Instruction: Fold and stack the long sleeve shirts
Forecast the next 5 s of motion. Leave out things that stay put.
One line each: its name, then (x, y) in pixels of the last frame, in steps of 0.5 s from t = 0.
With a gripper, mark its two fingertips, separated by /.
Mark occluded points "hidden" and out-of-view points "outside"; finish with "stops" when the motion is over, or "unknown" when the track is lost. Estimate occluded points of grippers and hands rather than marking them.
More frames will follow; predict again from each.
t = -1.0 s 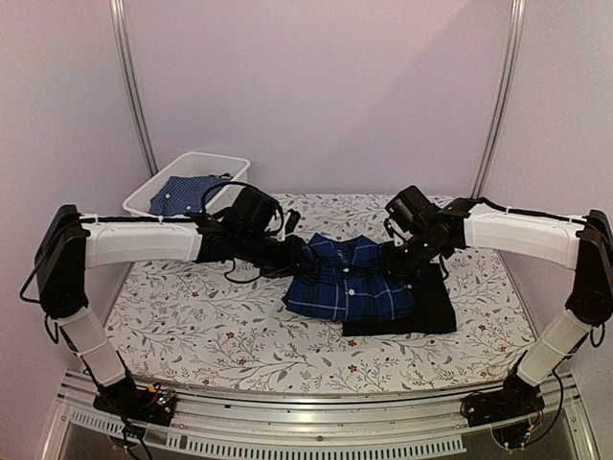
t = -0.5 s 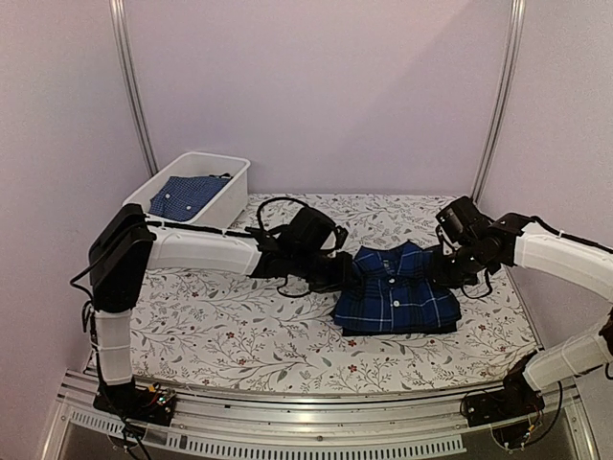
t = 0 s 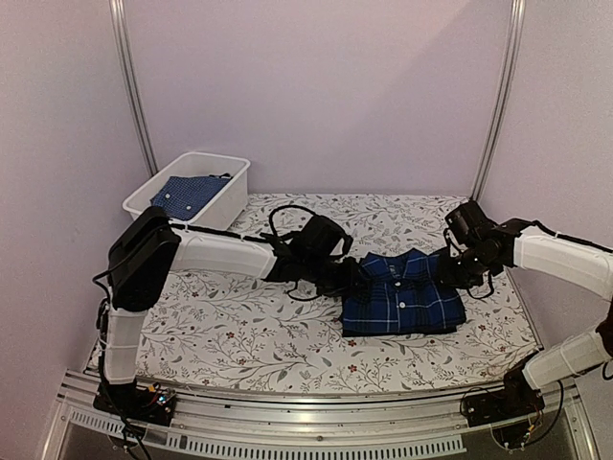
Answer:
blue plaid shirt: (402, 295) (402, 297) (402, 297) (402, 297) (402, 297) (402, 297) (415, 300) (427, 304) (438, 307) (457, 314) (471, 319)
folded black shirt: (397, 299) (397, 299) (397, 299) (397, 299) (397, 299) (397, 299) (410, 302) (424, 304) (434, 307) (453, 315) (467, 320)
robot's left gripper: (361, 289)/(367, 287) (337, 280)/(353, 277) (357, 296)/(362, 296) (339, 276)/(356, 275) (261, 257)/(294, 249) (235, 244)/(267, 232) (235, 246)/(267, 232) (240, 251)/(272, 238) stops
robot's right gripper: (438, 280)/(448, 281) (429, 260)/(453, 262) (422, 295)/(449, 298) (387, 276)/(421, 277) (302, 267)/(336, 268) (301, 287)/(332, 290) (321, 286)/(350, 292) (346, 278)/(372, 289) (351, 282)/(377, 293) (377, 291)/(402, 303) (389, 301)/(414, 313)

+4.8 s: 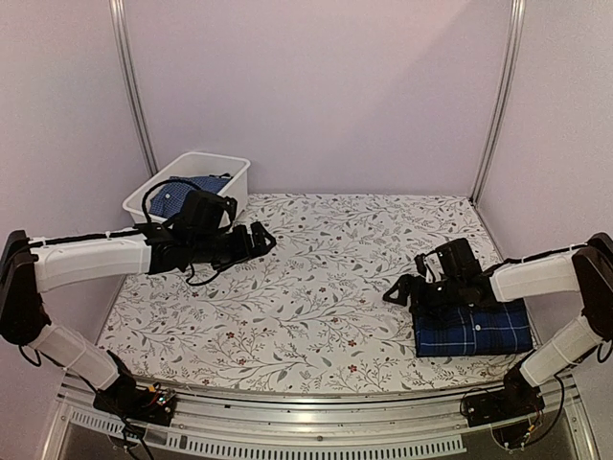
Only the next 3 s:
robot's left gripper: (242, 255)/(274, 241) (243, 255)/(275, 243) (242, 236)/(275, 225) (240, 210)/(274, 203) (231, 197)/(265, 190) stops
robot's right gripper: (386, 297)/(411, 309) (389, 299)/(414, 312) (372, 237)/(399, 248) (388, 186)/(416, 196) (413, 170)/(444, 179) (420, 174)/(451, 183) (420, 174)/(451, 183)

